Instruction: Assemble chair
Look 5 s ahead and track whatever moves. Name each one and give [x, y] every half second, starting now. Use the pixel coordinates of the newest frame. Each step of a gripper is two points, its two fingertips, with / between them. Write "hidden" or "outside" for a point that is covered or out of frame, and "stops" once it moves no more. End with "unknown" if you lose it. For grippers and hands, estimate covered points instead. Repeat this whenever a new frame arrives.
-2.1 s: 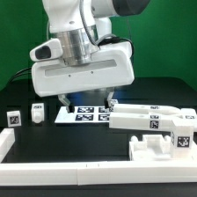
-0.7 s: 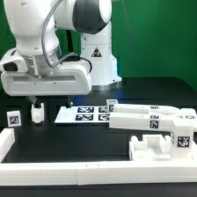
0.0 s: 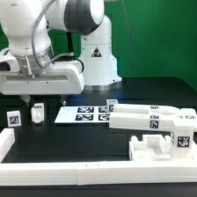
white chair leg: [38, 113] [38, 113] [41, 112] [53, 112] [60, 115] [70, 120] [74, 125] [68, 127] [62, 130] [63, 131] [64, 133]
gripper: [34, 106]/[59, 106] [27, 111]/[52, 110] [33, 113]/[50, 113] [50, 114]/[61, 113] [53, 117]/[64, 114] [71, 122]/[80, 117] [78, 126]/[84, 119] [76, 127]/[74, 120] [70, 126]/[64, 120] [76, 129]/[67, 123] [76, 129]/[62, 113]

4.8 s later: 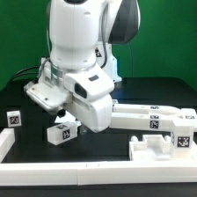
white chair leg: [64, 133] [64, 133] [64, 133] [64, 133] [64, 133] [64, 133] [64, 133] [64, 132] [66, 125] [70, 116] [84, 112]
gripper: [79, 132]/[62, 119] [72, 126]/[70, 108] [57, 123]/[72, 107] [47, 123]/[75, 113] [45, 123]/[75, 123] [48, 121]/[74, 128] [46, 122]/[69, 130] [47, 126]/[69, 135] [54, 130]/[65, 134] [64, 110]/[76, 113] [79, 110]/[92, 111]

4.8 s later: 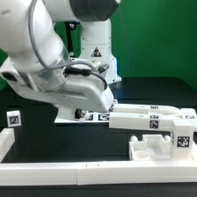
white chair leg: [73, 111] [101, 113] [128, 115] [149, 118] [144, 125] [144, 131] [145, 138] [144, 138] [144, 138] [144, 138] [140, 138]
gripper: [67, 113]/[78, 115] [101, 109]/[115, 110] [123, 112]/[139, 112] [143, 116]/[159, 116] [134, 124]/[151, 125] [135, 129]/[152, 129] [136, 136]/[153, 136] [137, 137]/[153, 138] [123, 131]/[160, 132] [124, 130]/[157, 131] [134, 130]/[149, 132]

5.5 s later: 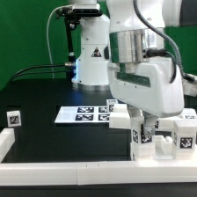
gripper: [140, 130]/[147, 134] [142, 127]/[157, 136] [134, 127]/[169, 134] [132, 130]/[165, 133] [141, 130]/[155, 133] [146, 130]/[149, 136] [138, 128]/[158, 137] [129, 129]/[163, 136] [136, 130]/[160, 136] [145, 129]/[152, 135] [148, 131]/[148, 137]

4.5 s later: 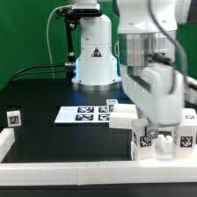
gripper: [145, 129]/[152, 135] [148, 131]/[148, 137] [140, 128]/[161, 140] [133, 132]/[168, 139] [141, 133]/[155, 137] [148, 132]/[149, 139] [148, 132]/[148, 140] [137, 130]/[160, 141] [130, 133]/[167, 138] [139, 134]/[154, 138] [147, 133]/[151, 139]

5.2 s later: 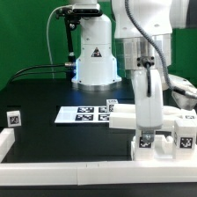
gripper: [147, 134]/[149, 140] [146, 132]/[145, 141] [148, 121]/[152, 134] [146, 120]/[157, 131] [138, 115]/[166, 121] [126, 114]/[163, 115] [119, 115]/[155, 115] [117, 133]/[154, 136] [120, 145]/[155, 147] [116, 151]/[151, 154] [127, 152]/[139, 154]

